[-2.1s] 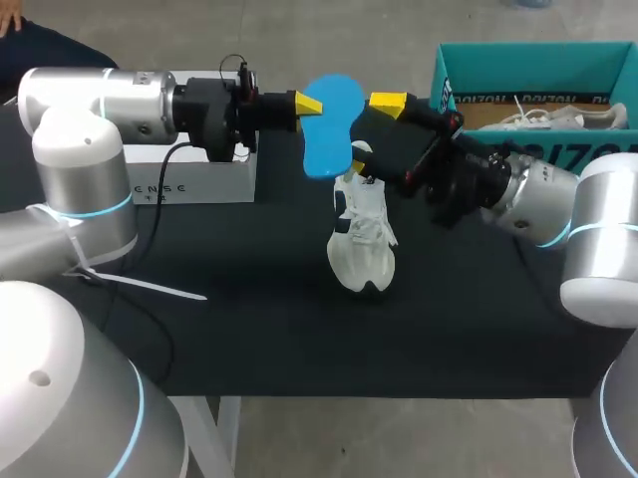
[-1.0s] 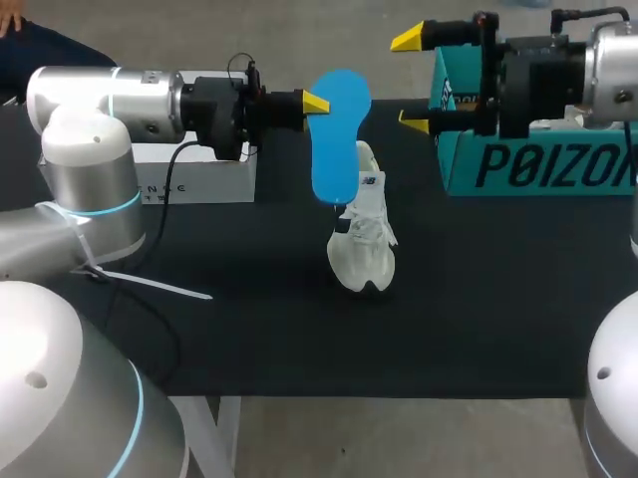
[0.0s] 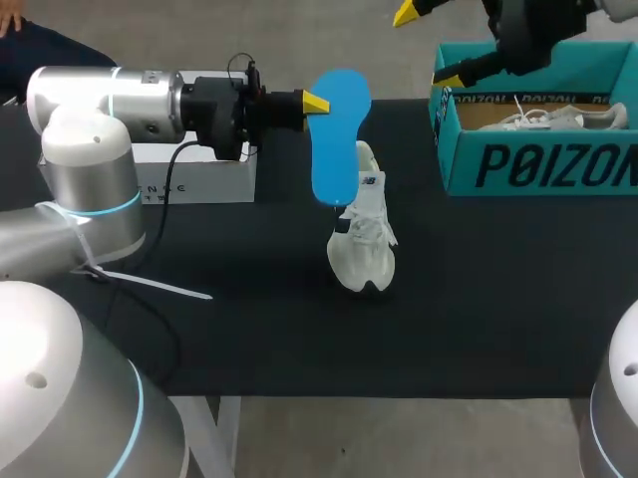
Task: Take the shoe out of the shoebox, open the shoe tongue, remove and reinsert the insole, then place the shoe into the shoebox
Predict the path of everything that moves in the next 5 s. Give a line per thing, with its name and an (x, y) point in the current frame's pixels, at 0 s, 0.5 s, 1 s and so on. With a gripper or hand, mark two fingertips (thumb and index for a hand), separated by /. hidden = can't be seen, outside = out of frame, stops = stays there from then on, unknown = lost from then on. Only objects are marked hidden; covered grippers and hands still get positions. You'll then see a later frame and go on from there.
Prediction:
right gripper: (394, 24)/(433, 84) (369, 33)/(420, 74) (345, 42)/(407, 64) (320, 52)/(394, 55) (310, 51)/(382, 51) (306, 52)/(377, 51) (301, 45)/(373, 46) (306, 31)/(377, 45) (323, 25)/(388, 53) (344, 24)/(398, 66) (371, 31)/(409, 82)

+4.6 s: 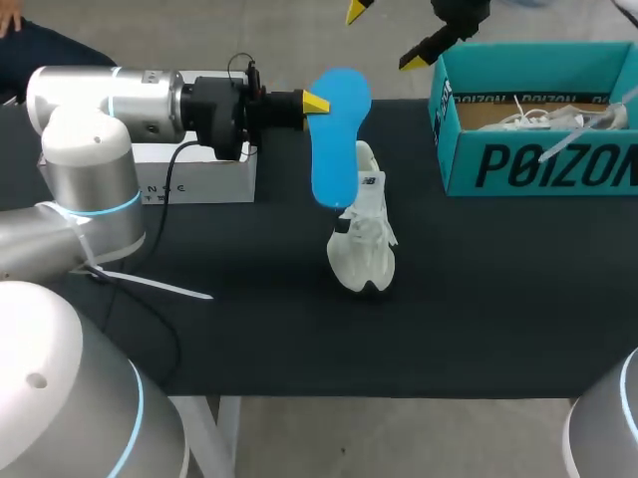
blue and black insole: (338, 134) (338, 134) (338, 134) (338, 134) (338, 134) (338, 134) (337, 135) (337, 136) (339, 139) (348, 138) (353, 142)
left gripper: (329, 108)/(326, 117) (329, 108)/(326, 117) (329, 108)/(326, 117) (329, 108)/(326, 117) (329, 108)/(326, 117) (329, 108)/(326, 117) (329, 108)/(326, 117) (329, 108)/(326, 117) (325, 94)/(322, 131) (288, 94)/(272, 150) (236, 106)/(205, 159)
right gripper: (348, 24)/(400, 69) (376, 33)/(411, 85) (387, 49)/(404, 103) (381, 68)/(389, 121) (369, 78)/(374, 124) (353, 81)/(358, 117) (346, 91)/(351, 113) (346, 101)/(351, 110) (347, 101)/(351, 110) (355, 100)/(360, 109) (358, 103)/(363, 112)

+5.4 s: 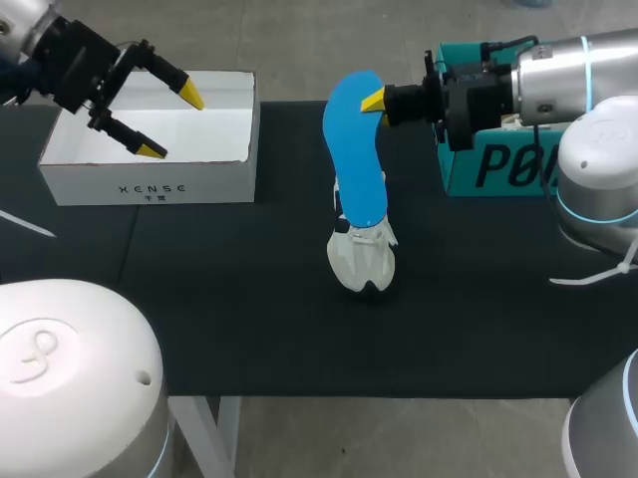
blue and black insole: (356, 145) (359, 138) (361, 131) (358, 105) (354, 78) (351, 51) (353, 49) (354, 47) (358, 46) (361, 62) (368, 80)
right gripper: (361, 107)/(366, 115) (362, 103)/(367, 113) (364, 98)/(368, 108) (363, 88)/(367, 94) (362, 79)/(365, 80) (361, 70)/(364, 66) (362, 68)/(365, 64) (364, 66)/(366, 63) (367, 66)/(369, 63) (369, 87)/(371, 84) (374, 106)/(376, 103)

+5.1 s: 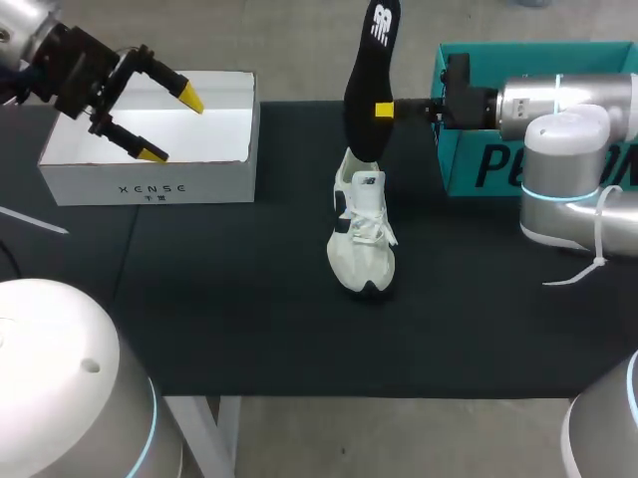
blue and black insole: (370, 84) (368, 98) (368, 109) (367, 118) (366, 111) (363, 92) (362, 90) (365, 101) (366, 111) (362, 125) (364, 141)
right gripper: (375, 110)/(377, 107) (372, 123)/(374, 120) (372, 134)/(374, 131) (372, 144)/(374, 141) (370, 136)/(372, 133) (367, 118)/(369, 116) (365, 119)/(367, 116) (368, 128)/(370, 126) (371, 135)/(373, 133) (366, 146)/(368, 145) (368, 164)/(370, 163)
hand on the left: outside outside outside outside outside (159, 68)/(177, 63) (364, 82)/(384, 72) (442, 78)/(460, 65) (466, 39)/(445, 83) (458, 54)/(445, 88) (457, 53)/(444, 89)
hand on the right: outside outside outside outside outside outside outside (422, 19)/(444, 31) (594, 56)/(634, 38) stops

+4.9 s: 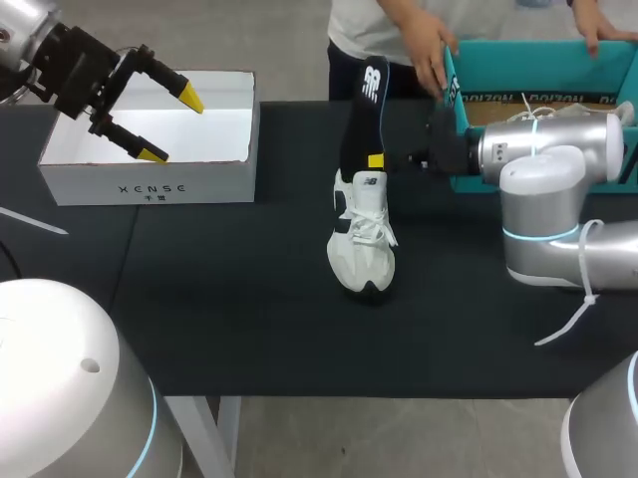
blue and black insole: (364, 138) (364, 150) (367, 156) (365, 162) (364, 167) (364, 170) (361, 180) (362, 186) (362, 193) (362, 199) (361, 201)
right gripper: (368, 161)/(370, 160) (367, 172)/(369, 171) (366, 167)/(368, 167) (366, 172)/(368, 171) (366, 176)/(368, 175) (367, 163)/(369, 164) (365, 172)/(367, 172) (366, 160)/(368, 163) (366, 164)/(368, 166) (365, 166)/(367, 168) (363, 154)/(366, 159)
hand on the left: (457, 54)/(445, 89) (460, 50)/(442, 90) (432, 46)/(420, 96) (423, 53)/(410, 91) (415, 60)/(400, 87) (408, 67)/(395, 88) (401, 70)/(390, 90) (400, 71)/(390, 91) (401, 64)/(391, 83) (399, 57)/(390, 76) (393, 54)/(385, 71)
hand on the right: (593, 55)/(635, 39) (594, 55)/(635, 38) (592, 44)/(629, 41) (557, 42)/(581, 43) (521, 39)/(534, 44) (508, 41)/(519, 47) (503, 43)/(515, 49) (500, 44)/(512, 50) (494, 42)/(505, 48) (487, 40)/(497, 46) (481, 40)/(491, 46)

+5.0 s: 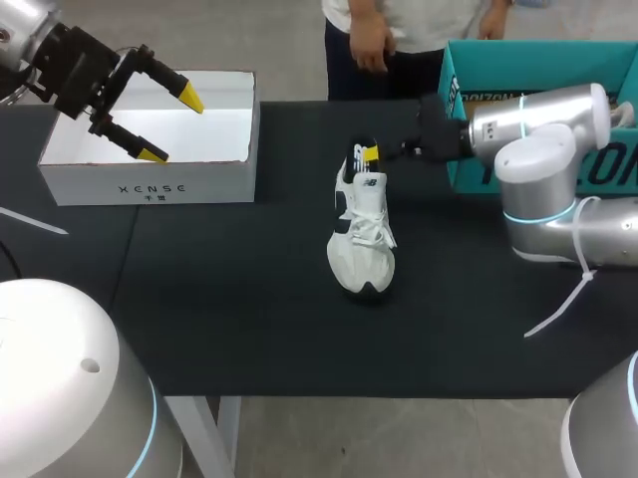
blue and black insole: (361, 201) (360, 209) (359, 213) (359, 214) stops
right gripper: (363, 154)/(366, 159) (361, 168)/(364, 170) (359, 173)/(362, 175) (358, 171)/(361, 173) (361, 167)/(364, 170) (359, 168)/(362, 170) (358, 166)/(361, 167) (363, 158)/(366, 159) (368, 150)/(372, 152) (369, 142)/(373, 144) (368, 151)/(371, 151)
hand on the left: (393, 54)/(385, 71) (363, 54)/(356, 69) (303, 53)/(297, 67) (305, 49)/(299, 63) (374, 27)/(365, 33) (407, 10)/(398, 18) (397, 5)/(389, 18) (374, 3)/(366, 12) (350, 1)/(342, 7) outside outside
hand on the right: (481, 40)/(491, 46) (466, 36)/(480, 41) (416, 20)/(427, 27) (418, 7)/(427, 14) (480, 4)/(489, 7) outside outside outside outside outside outside

